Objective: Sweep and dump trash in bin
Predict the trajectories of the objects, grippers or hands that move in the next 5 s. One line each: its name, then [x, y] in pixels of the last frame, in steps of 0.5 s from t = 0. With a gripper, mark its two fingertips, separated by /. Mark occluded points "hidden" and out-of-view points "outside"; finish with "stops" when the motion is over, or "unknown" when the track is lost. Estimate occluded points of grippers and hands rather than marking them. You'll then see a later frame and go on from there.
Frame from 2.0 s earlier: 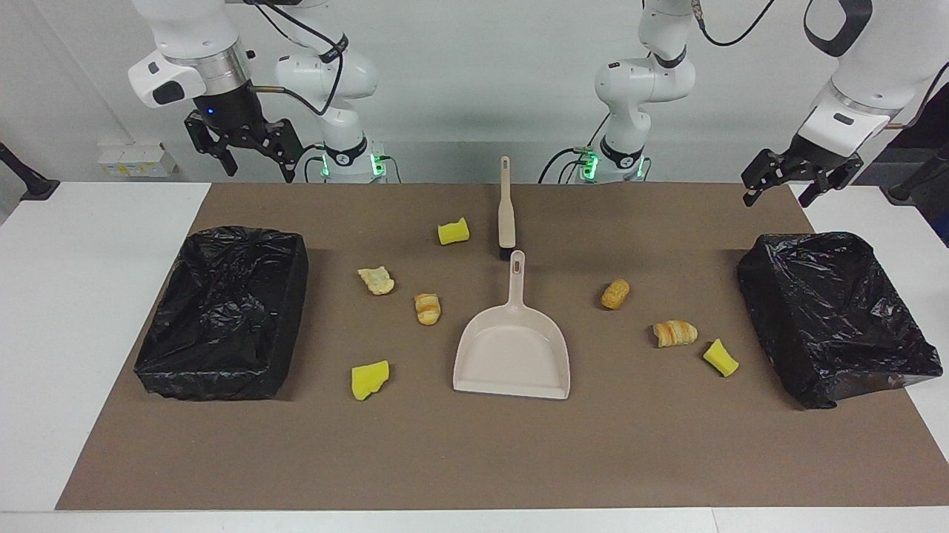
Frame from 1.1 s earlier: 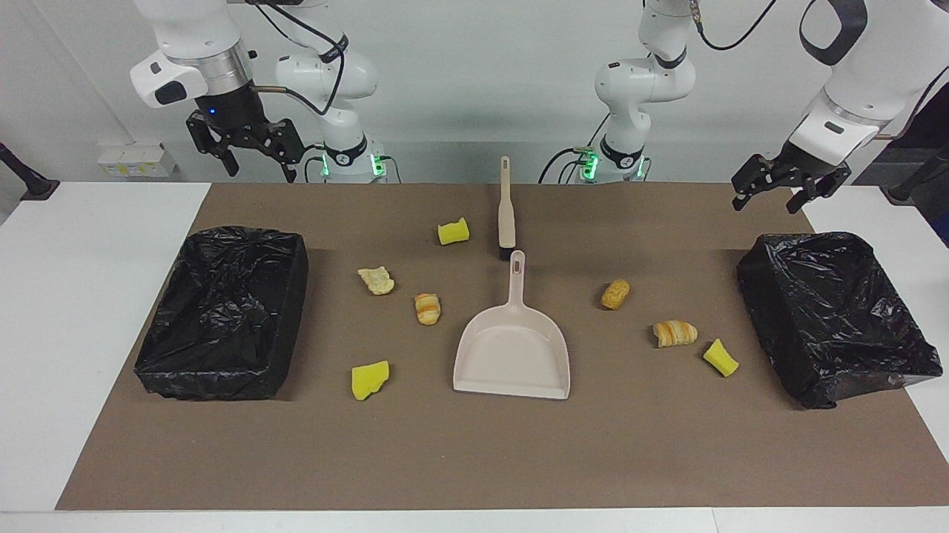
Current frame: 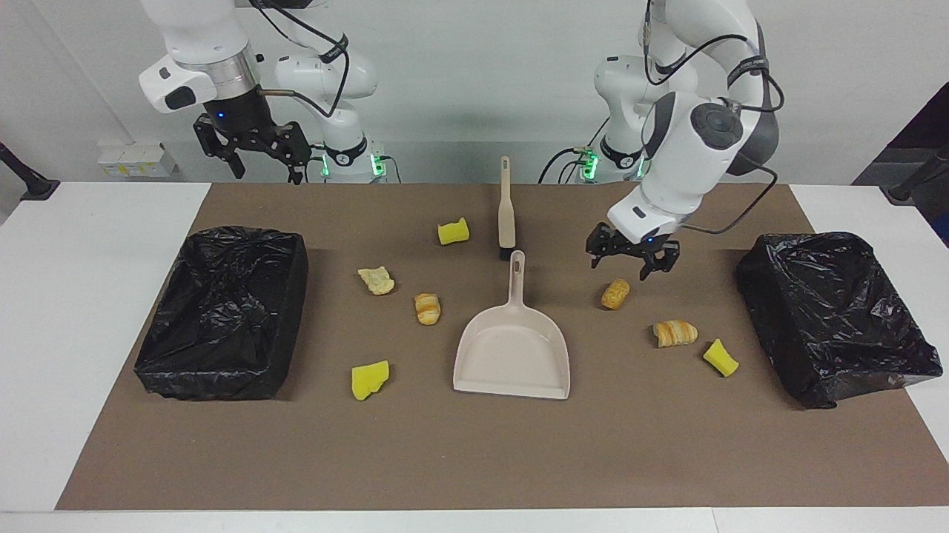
beige dustpan: [512, 343] [512, 343] [512, 343] [512, 343] [512, 343] [512, 343] [512, 343] [511, 344] [509, 345] [509, 343] [525, 329]
beige hand brush: [506, 212] [506, 212] [506, 212] [506, 212] hidden [506, 212] hidden hidden [551, 213] [598, 236] [659, 272]
brown bread roll: [614, 293] [614, 293] [614, 293] [614, 293] [614, 293] [614, 293] [614, 293] [614, 293] [614, 293] [615, 295] [639, 321]
robot's left gripper: [598, 265]/[642, 276] [542, 262]/[583, 270] [522, 210]/[559, 217] [493, 190]/[528, 196] [491, 188]/[519, 192] [495, 188]/[512, 190] [509, 187]/[518, 187] [518, 188]/[527, 188] [540, 185]/[550, 184] [585, 203]/[595, 203] [643, 236]/[654, 235]
robot's right gripper: [243, 175]/[296, 181] [266, 206]/[320, 209] [319, 235]/[371, 239] [419, 278]/[468, 282] [492, 284]/[538, 286] [500, 288]/[541, 289] [495, 278]/[534, 280] [501, 282]/[523, 283] [503, 282]/[517, 283] [477, 277]/[491, 275] [462, 284]/[471, 276]

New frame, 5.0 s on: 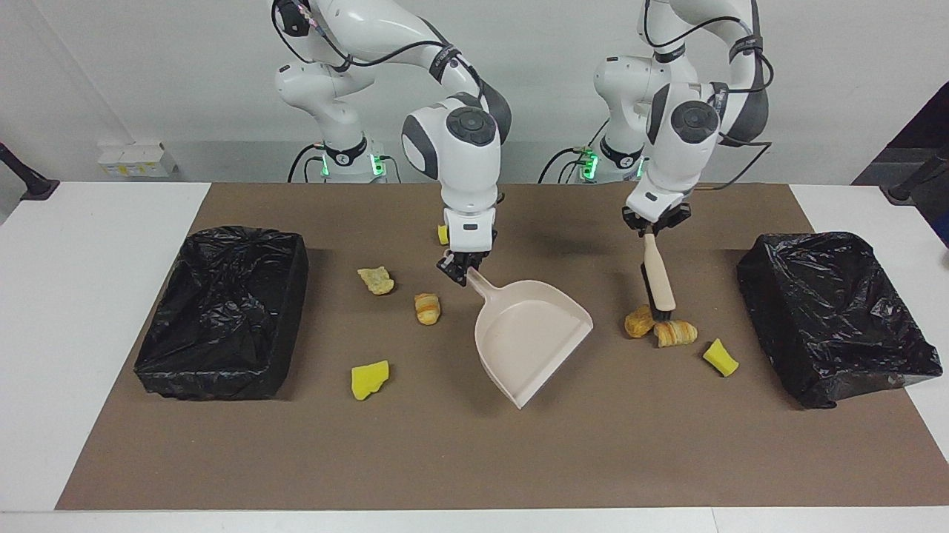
beige dustpan: [525, 330] [518, 313] [509, 312] [506, 308] [503, 304] [501, 302] [501, 302] [500, 302] [490, 297] [470, 288] [467, 277]
beige hand brush: [655, 271] [733, 305] [735, 331] [692, 329] [668, 322] [632, 310] [586, 300] [552, 287] [556, 268] [570, 245] [558, 219]
brown bread roll: [639, 321] [642, 321] [642, 321] [626, 314] [609, 308] [582, 292] [556, 278] hidden hidden [512, 219] [513, 219]
long striped croissant: [675, 333] [675, 333] [675, 333] [656, 324] [635, 320] [603, 308] [560, 295] [526, 281] [511, 270] [493, 260] [481, 247]
yellow sponge piece: [721, 357] [721, 357] [715, 355] [674, 348] [655, 345] [623, 337] [568, 325] [509, 313] [487, 307] [466, 298] [461, 284]
robot's left gripper: [640, 234]/[651, 233] [713, 272]/[724, 271] [722, 299]/[734, 299] [683, 297]/[695, 298] [650, 292]/[661, 291] [613, 282]/[623, 280] [564, 275]/[573, 272] [520, 260]/[529, 259] [532, 246]/[540, 242] [539, 234]/[544, 226] [525, 215]/[527, 206]
robot's right gripper: [462, 284]/[472, 275] [449, 293]/[453, 281] [442, 305]/[444, 293] [445, 311]/[444, 299] [444, 309]/[443, 297] [443, 308]/[442, 296] [443, 307]/[442, 295] [442, 306]/[441, 295] [439, 306]/[437, 294] [409, 298]/[407, 287] [408, 291]/[404, 280]

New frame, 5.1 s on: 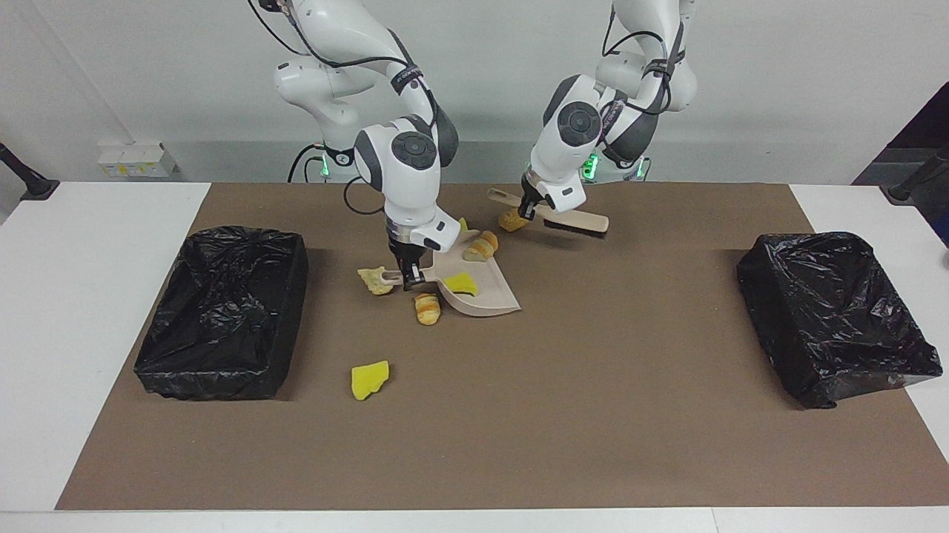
beige dustpan: [467, 275] [466, 253] [466, 252] [467, 252] [464, 258] [462, 264] [456, 269] [433, 269] [376, 260] [291, 250] [220, 260]
beige hand brush: [556, 216] [527, 191] [506, 183] [501, 189] [494, 209] [500, 228] [533, 242] [546, 247] [527, 231] [521, 225] [520, 226]
brown bread roll: [513, 219] [515, 221] [515, 221] [507, 224] [488, 243] [480, 255] [479, 262] [462, 262] [409, 254] [323, 244] [254, 257]
long striped croissant: [480, 246] [476, 224] [476, 224] [475, 225] [463, 235] [458, 241] [458, 247] [443, 246] [393, 235] [315, 223] [250, 236]
yellow sponge piece: [461, 283] [460, 261] [461, 261] [461, 262] [458, 267] [457, 272] [453, 279] [430, 280] [370, 269] [281, 259] [207, 266]
yellow sponge piece: [454, 231] hidden hidden hidden [451, 212] stops
robot's left gripper: [521, 212]/[523, 203] [494, 187]/[497, 178] [474, 175]/[477, 167] [472, 174]/[477, 168] [468, 186]/[476, 183] [477, 202]/[485, 201] [512, 216]/[520, 215] [529, 220]/[538, 219] [512, 204]/[522, 204] stops
robot's right gripper: [408, 289]/[404, 278] [411, 270]/[406, 260] [411, 272]/[406, 262] [412, 273]/[407, 264] [405, 281]/[400, 271] [404, 282]/[400, 273] [396, 286]/[394, 276] [369, 284]/[368, 274] [300, 269]/[302, 257] [207, 252]/[213, 241] [128, 249]/[136, 238]

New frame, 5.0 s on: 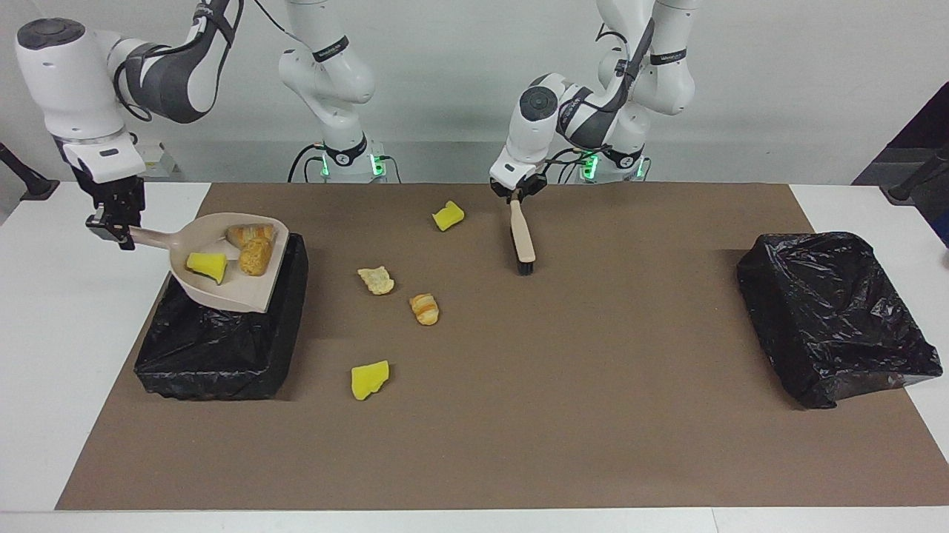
beige dustpan: [221, 259] [206, 277] [206, 278] [193, 271] [194, 267] [170, 261] [178, 261] [261, 287] [347, 320] [439, 351] [491, 374]
brown bread roll: [255, 256] [240, 278] [266, 290] [273, 286] [274, 286] [274, 287] [274, 287] hidden [274, 287] stops
long striped croissant: [251, 235] [239, 256] [243, 256] [256, 259] [261, 259] [251, 275] [251, 277] hidden [251, 277] stops
yellow sponge piece: [208, 265] [193, 281] [206, 280] [200, 276] [219, 274] [229, 306] [227, 309] hidden [227, 309] stops
robot's left gripper: [507, 202]/[516, 202] [508, 213]/[537, 210] [568, 251]/[604, 246] [631, 273]/[673, 272] [689, 250]/[736, 254] [703, 226]/[754, 231] stops
robot's right gripper: [131, 248]/[138, 237] [116, 252]/[124, 241] [120, 245]/[128, 234] [106, 239]/[114, 227] [114, 226]/[121, 214] [94, 215]/[102, 201] [86, 203]/[96, 190] [189, 229]/[203, 220] [293, 243]/[311, 239] [416, 272]/[433, 271] [476, 299]/[491, 299]

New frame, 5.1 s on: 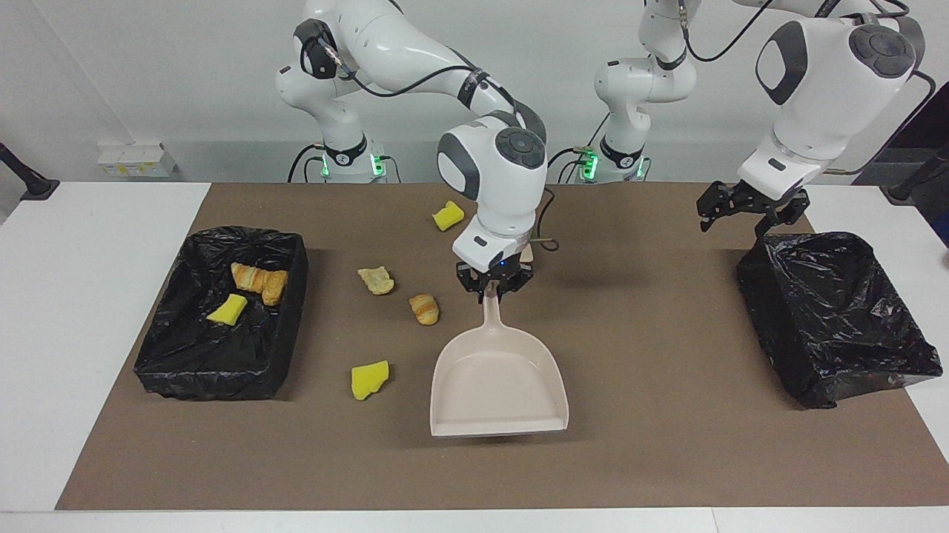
beige dustpan: [497, 376] [526, 384] [535, 380] [536, 373] [535, 373] [535, 373] [535, 373] [535, 373] [535, 373] [534, 373] [543, 376]
robot's left gripper: [707, 227]/[758, 232] [707, 227]/[758, 232] [707, 227]/[758, 232] [707, 227]/[758, 232] [707, 227]/[758, 232] [699, 230]/[751, 235] [636, 275]/[684, 279] [544, 309]/[588, 312] [505, 307]/[546, 310] [514, 314]/[542, 315] [523, 312]/[537, 313]
robot's right gripper: [481, 301]/[496, 301] [511, 314]/[525, 314] [525, 312]/[539, 312] [522, 307]/[536, 307] [509, 310]/[538, 310] [437, 296]/[486, 301] [332, 237]/[385, 244] [268, 186]/[322, 194] [259, 191]/[312, 198] [260, 187]/[314, 192] [265, 185]/[319, 189]

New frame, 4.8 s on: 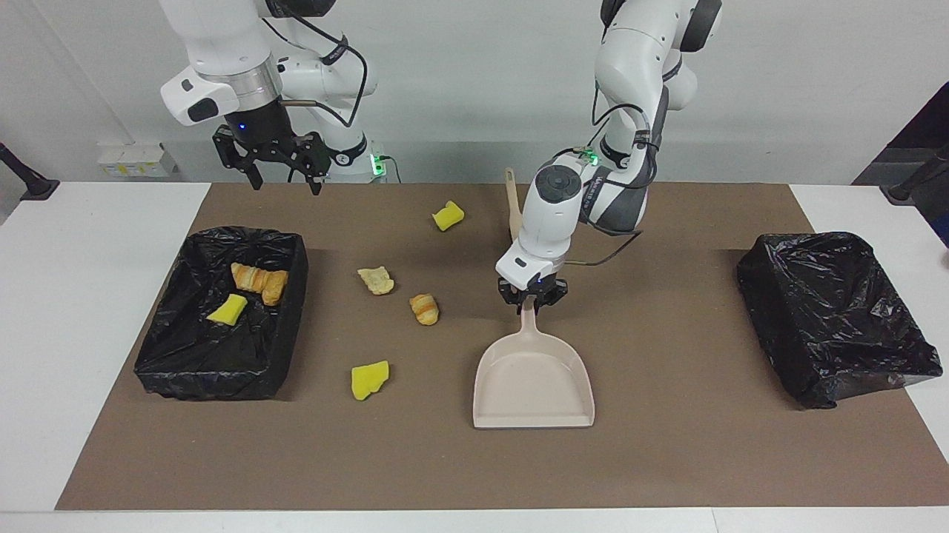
beige dustpan: [532, 373] [565, 383] [639, 401] [650, 387] [646, 367] [641, 348] [642, 339] [641, 336] [639, 336] [608, 304] [579, 280]
beige hand brush: [519, 225] [519, 225] [519, 225] [519, 225] [519, 225] [519, 225] [518, 225] [511, 221] [460, 200] [436, 186] [452, 201]
robot's left gripper: [519, 313]/[534, 313] [551, 318]/[566, 319] [631, 329]/[646, 332] [687, 323]/[701, 331] [686, 316]/[698, 327] [699, 308]/[707, 321] [700, 308]/[707, 321] [700, 308]/[707, 321] [699, 308]/[705, 321] [672, 284]/[677, 297] [627, 255]/[630, 266]
robot's right gripper: [261, 186]/[315, 192] [289, 174]/[342, 178] [373, 161]/[420, 162] [451, 170]/[490, 169] [482, 178]/[517, 176] [501, 192]/[532, 190] [508, 193]/[519, 193] [507, 192]/[517, 192] [468, 165]/[478, 168] [465, 154]/[472, 160] [489, 176]/[494, 183]

